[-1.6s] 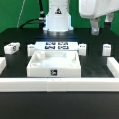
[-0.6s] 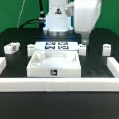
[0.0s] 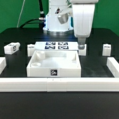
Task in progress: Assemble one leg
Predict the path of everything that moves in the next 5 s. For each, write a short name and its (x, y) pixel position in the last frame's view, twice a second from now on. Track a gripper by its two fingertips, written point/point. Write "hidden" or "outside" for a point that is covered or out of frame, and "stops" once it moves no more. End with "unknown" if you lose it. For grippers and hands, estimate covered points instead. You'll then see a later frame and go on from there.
white square tabletop: (54, 64) (54, 64) (54, 64) (54, 64) (54, 64) (54, 64) (54, 64) (55, 65) (63, 67) (77, 69) (86, 70)
gripper: (81, 49)/(80, 42) (68, 50)/(68, 44) (62, 53)/(62, 47) (59, 55)/(59, 49) (59, 58)/(59, 51) (59, 60)/(60, 53) (60, 57)/(60, 56) (60, 57)/(60, 56) (65, 59)/(65, 58) (79, 61)/(79, 61) (85, 62)/(84, 61)

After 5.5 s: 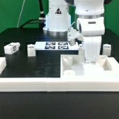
gripper: (88, 61)/(88, 60) (88, 62)/(87, 60) (89, 65)/(86, 57) (88, 63)/(86, 54) (88, 48)/(89, 42) (84, 48)/(91, 42) (86, 45)/(102, 42) (90, 43)/(108, 43) (98, 43)/(116, 43) (96, 42)/(114, 43) (96, 41)/(113, 42)

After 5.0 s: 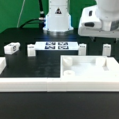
white table leg: (107, 50) (107, 50) (107, 50) (107, 50) (107, 50) (105, 41) (102, 33) (102, 36) (105, 30) (109, 27) (111, 27)
gripper: (96, 41)/(113, 42) (98, 43)/(115, 45) (99, 48)/(115, 49) (102, 49)/(112, 49) (103, 49)/(110, 49) (99, 36)/(107, 36) (100, 32)/(107, 33) (97, 35)/(105, 35) (100, 25)/(109, 24) (108, 27)/(117, 25) (106, 25)/(115, 24)

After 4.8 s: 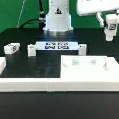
white table leg: (111, 27) (111, 26) (110, 33) (110, 36) (111, 42) (111, 45) (112, 52) (113, 58) (113, 60) (112, 60) (111, 61)
gripper: (106, 26)/(114, 25) (106, 26)/(114, 24) (104, 33)/(113, 32) (104, 33)/(113, 32) (106, 41)/(115, 41) (105, 42)/(114, 42) (107, 51)/(116, 51) (108, 56)/(117, 55) (107, 58)/(116, 57) (105, 60)/(114, 59) (101, 60)/(118, 59)

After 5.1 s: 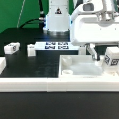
gripper: (99, 60)/outside (98, 53)/outside (97, 49)/(118, 48) (98, 56)/outside (102, 54)/outside (102, 55)/outside (100, 57)/outside (106, 56)/(115, 54) (106, 55)/(117, 55) (109, 54)/outside (110, 54)/(118, 57)

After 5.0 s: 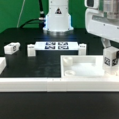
gripper: (110, 54)/(118, 57) (103, 54)/outside (99, 57)/outside (100, 59)/outside (99, 59)/outside (99, 59)/outside (103, 58)/(118, 57) (106, 58)/(116, 57) (106, 58)/(118, 58) (110, 57)/(118, 60) (112, 57)/(117, 60)

